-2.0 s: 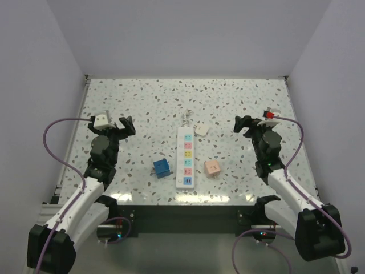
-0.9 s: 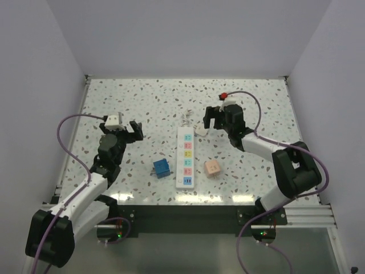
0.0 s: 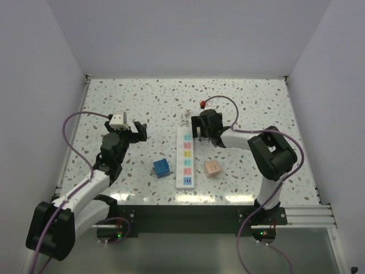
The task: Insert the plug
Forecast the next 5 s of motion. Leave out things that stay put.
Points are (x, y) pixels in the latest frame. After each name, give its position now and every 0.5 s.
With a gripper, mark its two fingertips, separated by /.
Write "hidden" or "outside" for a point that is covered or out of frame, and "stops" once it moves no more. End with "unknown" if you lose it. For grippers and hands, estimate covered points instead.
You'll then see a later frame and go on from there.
white plug adapter: (201, 130) (201, 130) hidden (201, 134) (200, 134) (199, 135) (199, 135) (200, 135) (194, 140) (187, 141) (185, 148)
robot's left gripper: (126, 123)/(145, 124) (126, 123)/(145, 123) (137, 123)/(155, 126) (166, 125)/(179, 131) (186, 129)/(196, 137) (194, 132)/(200, 138) (198, 135)/(201, 140) (199, 138)/(200, 139) (192, 143)/(192, 144) (185, 145)/(185, 147) (184, 151)/(184, 153)
robot's right gripper: (196, 130)/(213, 127) (198, 130)/(211, 128) (200, 132)/(212, 129) (196, 139)/(206, 132) (195, 141)/(204, 132) (195, 143)/(204, 134) (195, 144)/(204, 134) (196, 143)/(205, 133) (190, 148)/(203, 132) (188, 149)/(198, 131) (187, 154)/(191, 138)

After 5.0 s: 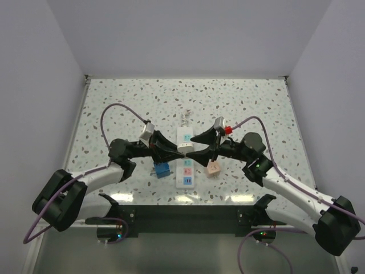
white plug adapter: (185, 148) (185, 150) (186, 149) (197, 136) (205, 129) (206, 130) (208, 131) (208, 131) (208, 131) (208, 131) (205, 135)
white power strip: (185, 158) (185, 158) (185, 158) (185, 158) (185, 158) (185, 158) (185, 158) (185, 158) (185, 158) (192, 152) (194, 151)
robot's left gripper: (184, 151)/(184, 154) (185, 154)/(184, 156) (185, 141)/(186, 159) (174, 133)/(184, 149) (180, 151)/(191, 164) (177, 163)/(189, 176) (177, 170)/(190, 183) (173, 173)/(186, 187) (175, 177)/(188, 191) (185, 171)/(198, 182) (187, 162)/(201, 175)
robot's right gripper: (186, 154)/(190, 139) (185, 157)/(185, 151) (187, 152)/(187, 149) (196, 129)/(198, 127) (204, 132)/(207, 131) (207, 132)/(209, 132) (207, 133)/(209, 132) (207, 134)/(209, 133) (207, 134)/(209, 133) (207, 134)/(209, 133) (204, 138)/(206, 137)

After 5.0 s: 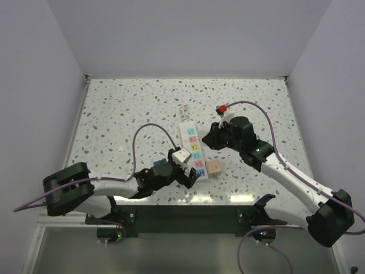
robot's left gripper: (186, 160)/(200, 174) (154, 130)/(171, 138) (147, 134)/(164, 141) stops
robot's right gripper: (203, 139)/(206, 138) (195, 145)/(198, 144) (192, 144)/(195, 143) (193, 141)/(196, 140) (195, 143)/(198, 142) (194, 144)/(197, 143) stops

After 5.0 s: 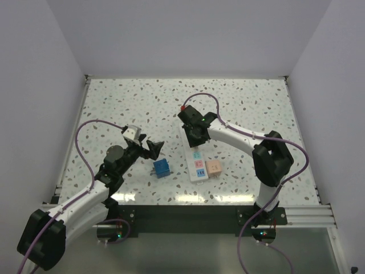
robot's left gripper: (146, 135)/(162, 142) (146, 135)/(162, 142) (146, 136)/(162, 143) (146, 136)/(162, 143) (145, 135)/(162, 142) (145, 135)/(162, 142) (145, 135)/(161, 142) (145, 136)/(161, 142) (144, 137)/(161, 143) (136, 136)/(154, 139) (133, 138)/(150, 139)
robot's right gripper: (193, 146)/(196, 145) (193, 146)/(196, 145) (192, 141)/(194, 141) (192, 144)/(195, 143) (194, 147)/(197, 147) (193, 151)/(197, 151) (192, 152)/(195, 152) (189, 144)/(192, 144) (184, 140)/(199, 136) (181, 148)/(198, 141) (166, 170)/(181, 158)

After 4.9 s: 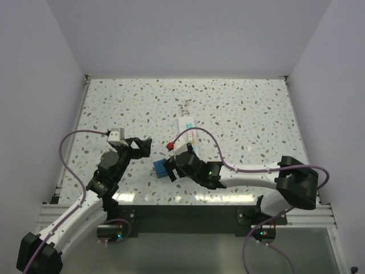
blue cube plug: (161, 168) (161, 168) (161, 168) (161, 168) (161, 168) (161, 168) (161, 169) (165, 167) (177, 154) (181, 154) (182, 154)
robot's left gripper: (133, 138)/(150, 139) (133, 142)/(150, 142) (142, 145)/(157, 150) (162, 149)/(177, 163) (151, 155)/(169, 162) (151, 160)/(170, 165) (155, 163)/(167, 165) (157, 160)/(169, 163) (170, 146)/(180, 150) (176, 145)/(184, 150) (177, 146)/(185, 150)
robot's right gripper: (167, 168)/(183, 157) (157, 173)/(171, 161) (178, 152)/(195, 141) (202, 137)/(220, 129) (199, 142)/(214, 131) (198, 144)/(213, 134) (198, 145)/(213, 135) (198, 150)/(211, 137) (187, 170)/(194, 149) (180, 167)/(187, 146) (175, 161)/(180, 145)

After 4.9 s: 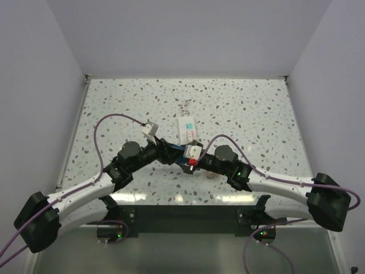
blue cube plug: (182, 154) (182, 151) (182, 145) (202, 130) (214, 122) (215, 124) (215, 125) (210, 127) (204, 127) hidden hidden
white power strip: (190, 146) (190, 146) (190, 146) (190, 146) (190, 146) (190, 146) (187, 145) (183, 147) (180, 150) stops
robot's left gripper: (177, 146)/(185, 150) (176, 145)/(184, 149) (166, 138)/(179, 146) (168, 148)/(185, 154) (179, 143)/(197, 148) (182, 135)/(200, 140) (184, 134)/(192, 136) (184, 135)/(187, 137) (180, 142)/(183, 144) (178, 143)/(184, 149) (174, 145)/(180, 150)
robot's right gripper: (175, 162)/(180, 146) (175, 160)/(180, 146) (180, 152)/(187, 138) (201, 131)/(212, 123) (208, 127)/(221, 121) (209, 128)/(222, 122) (210, 130)/(223, 123) (207, 133)/(219, 126) (201, 131)/(211, 124) (193, 137)/(200, 128) (191, 138)/(198, 130)

